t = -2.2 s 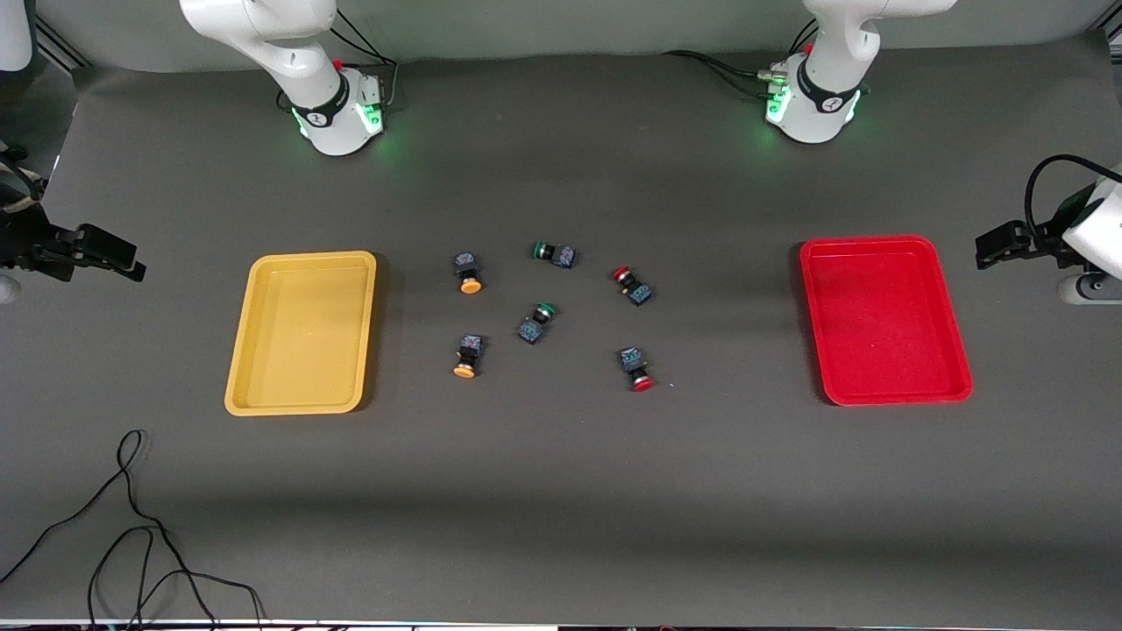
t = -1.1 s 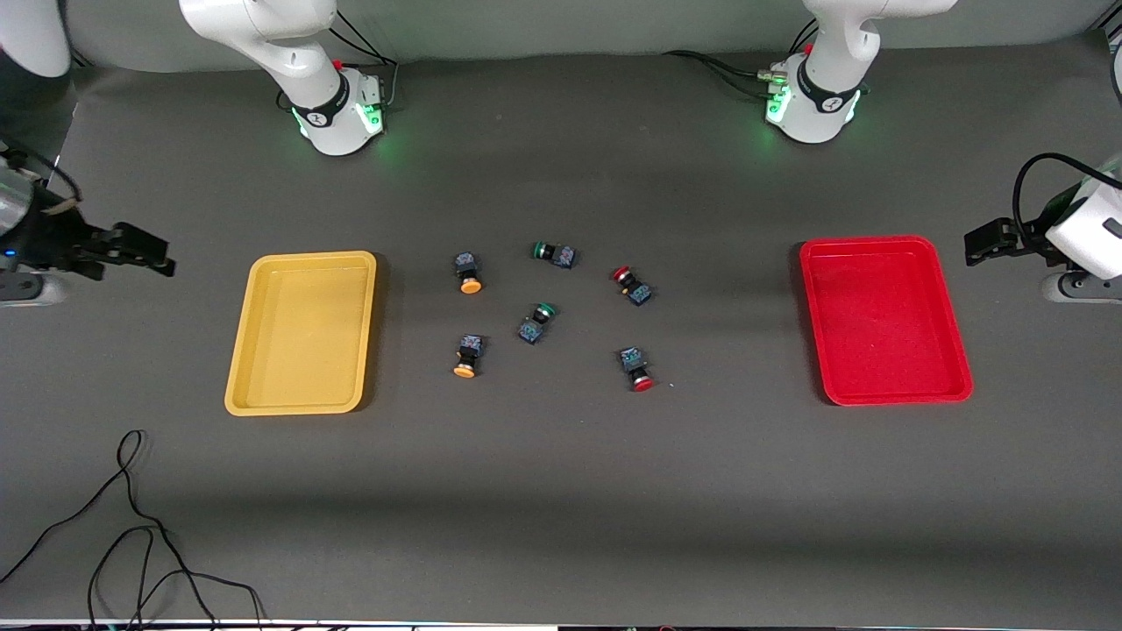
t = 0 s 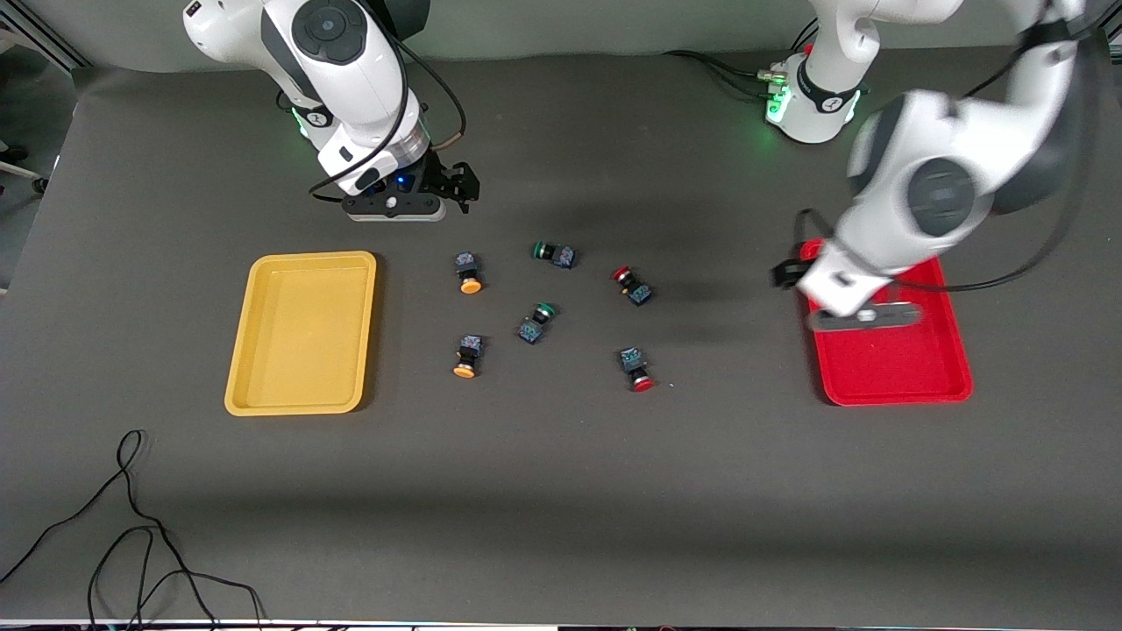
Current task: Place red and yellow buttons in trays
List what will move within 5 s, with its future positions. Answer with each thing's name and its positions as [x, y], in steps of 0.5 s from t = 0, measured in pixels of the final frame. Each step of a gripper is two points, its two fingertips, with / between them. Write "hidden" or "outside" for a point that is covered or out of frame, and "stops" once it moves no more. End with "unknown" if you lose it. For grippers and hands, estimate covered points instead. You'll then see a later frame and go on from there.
yellow push button: [468, 273] [468, 273] [468, 273] [468, 273] [464, 271] [430, 272] [337, 301] [257, 329] [272, 345] stops
red push button: [633, 286] [633, 286] [633, 286] hidden [663, 280] [743, 268] [796, 266] [843, 266] stops
robot's left gripper: [786, 285]/[844, 280] [663, 301]/[710, 287] [619, 306]/[659, 290] [612, 298]/[645, 285] [632, 298]/[652, 290] [775, 283]/[801, 279] [856, 258]/[882, 256] [833, 270]/[856, 269] [837, 281]/[885, 279] [757, 333]/[811, 320] [637, 372]/[680, 349]
robot's right gripper: [408, 209]/[463, 209] [426, 245]/[474, 245] [443, 281]/[486, 279] [454, 286]/[481, 285] [460, 287]/[478, 286] [416, 282]/[438, 283] [260, 323]/[282, 322] [252, 342]/[270, 339] [252, 355]/[281, 350] [248, 354]/[298, 350] [377, 335]/[428, 346]

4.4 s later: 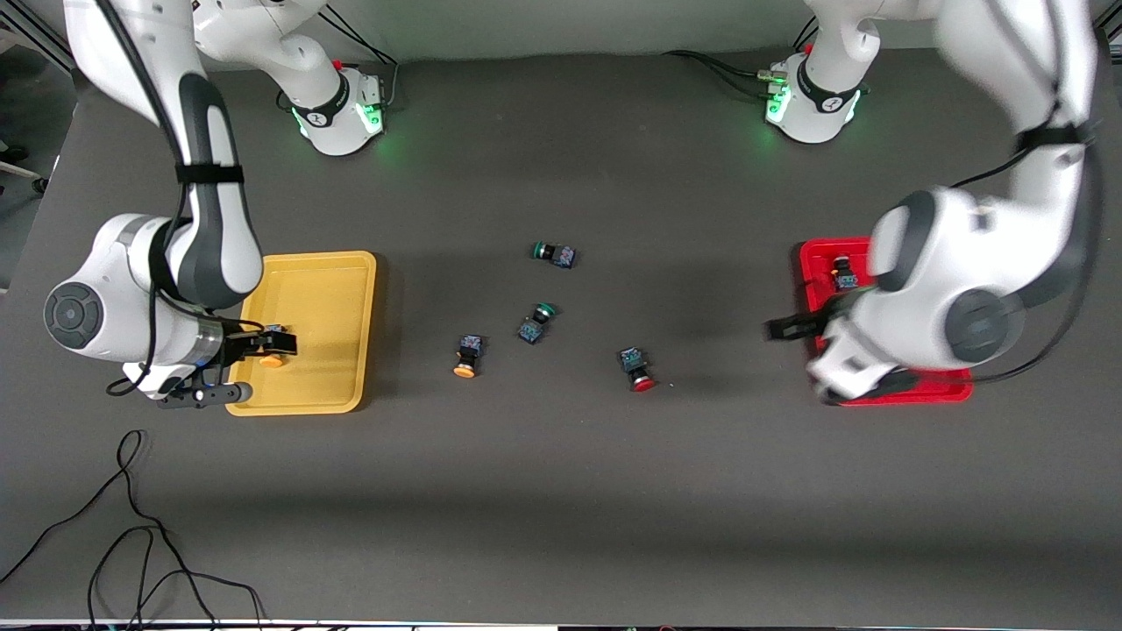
yellow push button: [468, 356] [468, 356] [468, 356] [459, 347] [449, 336] [436, 327] [394, 333] [352, 339] [326, 343] stops
red push button: [635, 368] [635, 368] [635, 368] [683, 363] [740, 356] [794, 349] [827, 336] [860, 324] [882, 315] stops
robot's left gripper: [780, 324]/[835, 314] [643, 367]/[687, 346] [631, 382]/[669, 360] [632, 384]/[660, 367] [648, 377]/[663, 369] [805, 363]/[823, 360] [888, 326]/[905, 325] [883, 320]/[900, 320] [881, 320]/[930, 321] [935, 273]/[1001, 273] [955, 229]/[1029, 228]
robot's right gripper: [243, 355]/[292, 350] [357, 336]/[408, 345] [439, 351]/[482, 369] [457, 360]/[494, 377] [469, 362]/[487, 370] [424, 341]/[445, 348] [305, 350]/[326, 352] [318, 351]/[342, 351] [296, 358]/[342, 357] [250, 352]/[302, 350] [219, 331]/[280, 334]

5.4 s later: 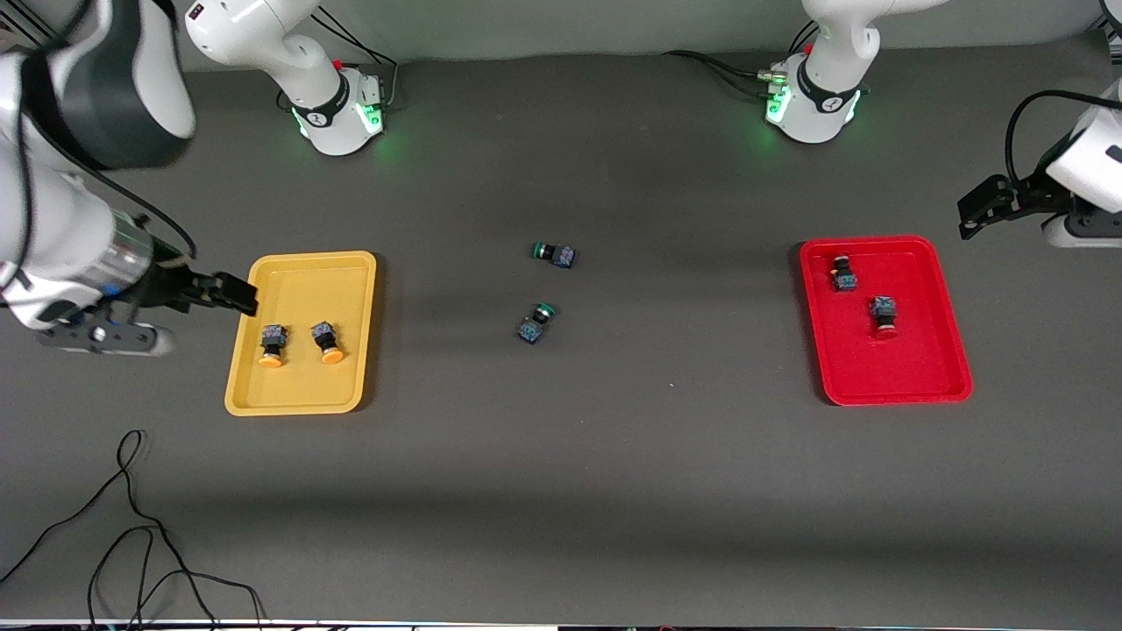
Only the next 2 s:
robot's left gripper: [965, 233]/[1042, 233] [944, 231]/[1018, 228] [940, 218]/[1014, 214] [939, 218]/[1013, 215] unknown
robot's right gripper: [191, 306]/[253, 310] [139, 276]/[201, 279] [108, 258]/[171, 263] [93, 257]/[156, 262] unknown

